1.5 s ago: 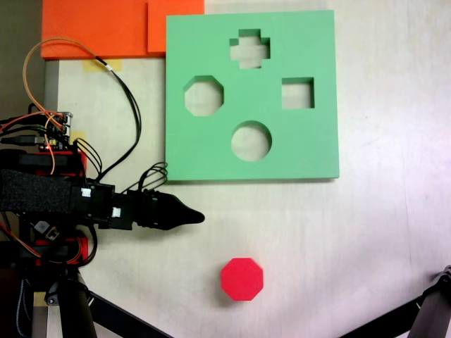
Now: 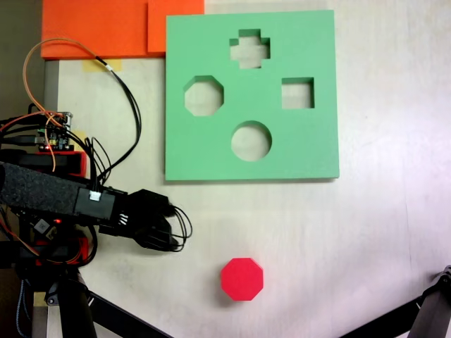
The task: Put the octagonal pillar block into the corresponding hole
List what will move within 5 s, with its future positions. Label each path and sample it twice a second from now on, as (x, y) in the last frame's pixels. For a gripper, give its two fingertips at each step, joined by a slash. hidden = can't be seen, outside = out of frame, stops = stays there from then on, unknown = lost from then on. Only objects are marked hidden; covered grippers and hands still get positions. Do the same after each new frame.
red octagonal pillar block: (242, 279) (242, 279) (242, 279) (242, 279) (242, 279) (241, 278) (239, 262) (241, 193) (217, 107) (204, 90) (202, 89)
black robot gripper: (175, 246)/(172, 213) (196, 269)/(195, 230) (217, 293)/(219, 248) (237, 317)/(242, 265) (241, 314)/(245, 260) (240, 307)/(245, 261) (236, 289)/(242, 247) (234, 218)/(242, 178) (209, 133)/(221, 94) (198, 113)/(208, 76) (196, 114)/(208, 77)

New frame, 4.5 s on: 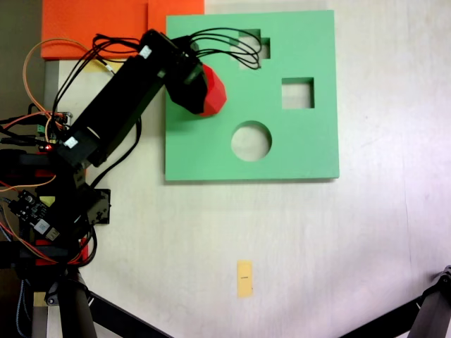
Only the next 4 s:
black robot gripper: (198, 113)/(208, 76) (196, 114)/(208, 77) (195, 114)/(208, 77) (196, 113)/(208, 76) (203, 123)/(205, 84) (221, 184)/(208, 154) (222, 209)/(208, 188) (214, 209)/(205, 198) (205, 209)/(202, 208)

